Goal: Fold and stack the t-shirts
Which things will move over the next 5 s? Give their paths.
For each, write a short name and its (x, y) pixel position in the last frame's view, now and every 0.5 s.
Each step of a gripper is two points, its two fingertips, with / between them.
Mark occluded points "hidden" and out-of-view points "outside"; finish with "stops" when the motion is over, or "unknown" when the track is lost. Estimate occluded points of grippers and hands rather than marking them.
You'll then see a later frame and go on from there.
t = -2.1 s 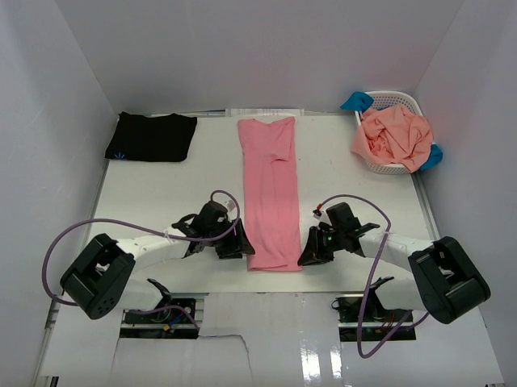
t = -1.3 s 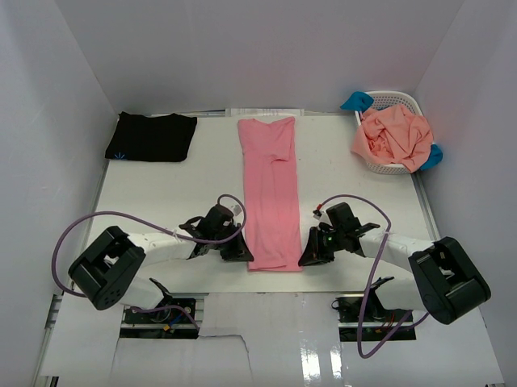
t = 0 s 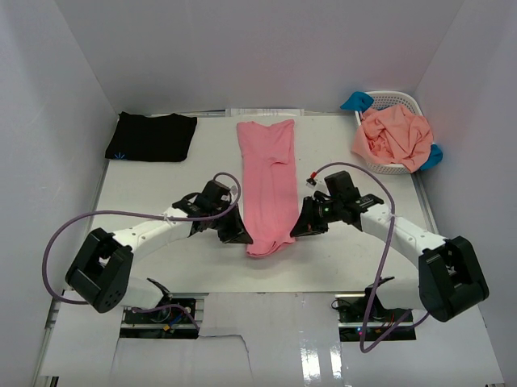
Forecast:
pink t-shirt: (269, 187) (268, 179) (268, 175) (268, 172) (268, 171) stops
robot's left gripper: (252, 241)/(252, 241) (253, 219)/(253, 219) (252, 196)/(252, 196) (250, 189)/(250, 189) (247, 181)/(247, 181) (247, 180)/(247, 180) (249, 176)/(249, 176) (248, 171)/(248, 171) (240, 170)/(254, 161) (243, 182)/(248, 179) (257, 192)/(257, 192)
robot's right gripper: (291, 234)/(291, 234) (290, 214)/(290, 214) (293, 197)/(293, 197) (293, 192)/(293, 192) (290, 179)/(290, 179) (288, 178)/(288, 178) (291, 175)/(291, 175) (291, 171)/(291, 171) (287, 164)/(293, 165) (284, 199)/(284, 199) (263, 199)/(263, 199)

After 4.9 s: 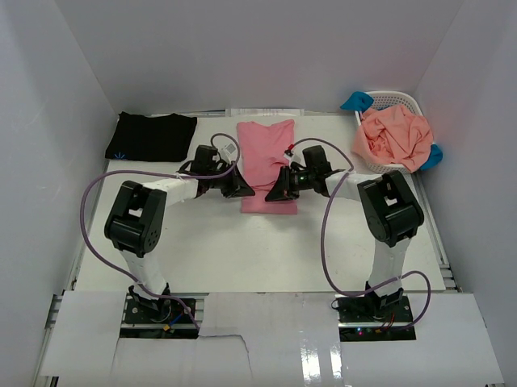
robot's left gripper: (255, 193)/(255, 193) (268, 197)/(268, 197) (268, 199)/(268, 199) (267, 204)/(267, 204) (268, 207)/(268, 207) (268, 207)/(268, 207) (268, 207)/(268, 207) (267, 208)/(267, 208) (255, 188)/(265, 184) (241, 216)/(253, 209) (241, 215)/(252, 207)
robot's right gripper: (265, 199)/(265, 199) (264, 201)/(264, 201) (268, 197)/(268, 197) (266, 192)/(266, 192) (267, 194)/(267, 194) (266, 187)/(266, 187) (263, 147)/(264, 147) (280, 134)/(281, 135) (288, 195)/(302, 200) (288, 210)/(299, 218) (289, 205)/(298, 212)

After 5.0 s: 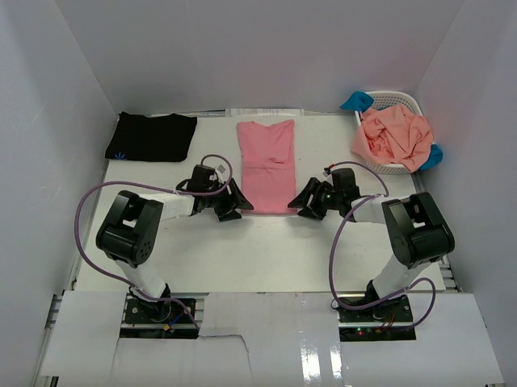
pink t-shirt: (268, 168) (268, 168) (268, 168) (268, 168) (268, 168) (273, 169) (269, 186) (266, 193) (265, 186) (263, 178) (263, 175)
robot's left gripper: (240, 215)/(252, 207) (243, 213)/(250, 208) (246, 212)/(246, 212) (243, 211)/(253, 203) (244, 207)/(249, 203) (249, 204)/(249, 204) (246, 232)/(246, 232) (245, 240)/(245, 240) (245, 209)/(245, 209) (244, 173)/(244, 173) (240, 160)/(240, 160)
robot's right gripper: (289, 205)/(298, 212) (289, 206)/(293, 209) (292, 209)/(292, 209) (292, 209)/(292, 209) (292, 209)/(292, 209) (294, 212)/(294, 212) (298, 228)/(298, 228) (299, 236)/(299, 236) (294, 208)/(294, 208) (287, 182)/(287, 182) (285, 163)/(285, 163)

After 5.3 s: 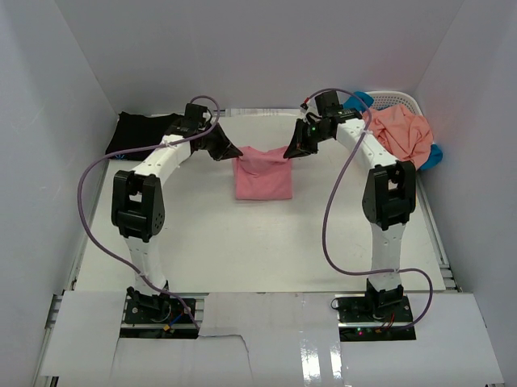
robot's left gripper: (242, 154)/(242, 154) (243, 154)/(243, 154) (239, 145)/(239, 145) (230, 151)/(240, 141) (224, 132)/(235, 125) (267, 154)/(267, 154) (263, 161)/(263, 161) (262, 157)/(262, 157) (265, 137)/(265, 137) (262, 151)/(262, 151) (260, 127)/(261, 126)
robot's right gripper: (285, 157)/(285, 157) (283, 156)/(283, 156) (282, 142)/(282, 143) (277, 146)/(286, 151) (279, 143)/(286, 145) (277, 153)/(277, 153) (279, 165)/(279, 165) (275, 159)/(275, 159) (257, 174)/(257, 174) (257, 183)/(257, 183) (257, 184)/(257, 184)

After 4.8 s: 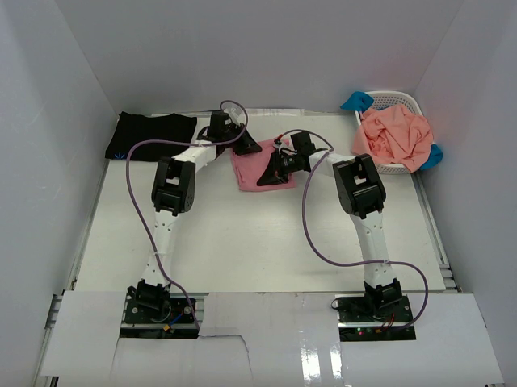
pink t-shirt: (263, 164) (263, 165) (263, 165) (263, 165) (263, 165) (264, 165) (257, 152) (231, 136) (197, 124) (173, 126) (167, 130)
robot's left gripper: (261, 148)/(261, 148) (246, 141)/(249, 139) (226, 188)/(238, 180) (227, 182)/(239, 174) (236, 173)/(247, 165) (243, 169)/(244, 169) (239, 151)/(239, 151) (211, 126)/(211, 126) (196, 110)/(196, 110) (148, 113)/(148, 113) (150, 135)/(150, 135)
robot's right gripper: (257, 184)/(257, 184) (258, 182)/(258, 182) (257, 175)/(257, 175) (258, 172)/(258, 172) (258, 172)/(258, 172) (261, 174)/(261, 174) (271, 175)/(271, 175) (280, 193)/(280, 193) (282, 197)/(282, 197) (283, 202)/(283, 202) (282, 202)/(282, 202)

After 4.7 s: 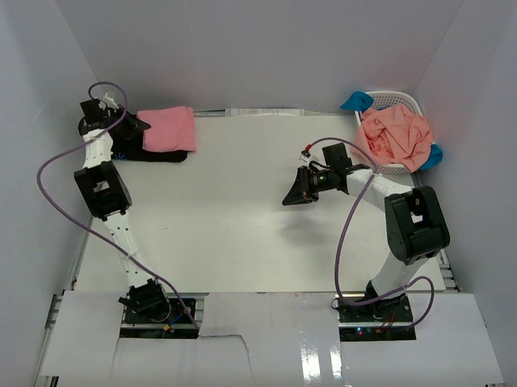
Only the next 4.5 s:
pink t-shirt: (168, 129) (165, 130) (162, 131) (157, 130) (153, 130) (150, 131) (148, 132) stops
robot's left gripper: (150, 125)/(150, 125) (148, 141)/(148, 141) (139, 132)/(139, 132) (134, 131)/(134, 131) (129, 131)/(129, 131) (121, 131)/(121, 131) (114, 133)/(127, 118) (125, 124)/(144, 110) (149, 152)/(171, 142) (156, 172)/(180, 167)
robot's right gripper: (282, 202)/(282, 202) (282, 202)/(282, 202) (282, 204)/(282, 204) (283, 206)/(283, 206) (283, 209)/(283, 209) (284, 210)/(284, 210) (283, 211)/(283, 211) (284, 211)/(284, 211) (291, 190)/(308, 184) (305, 193)/(325, 184)

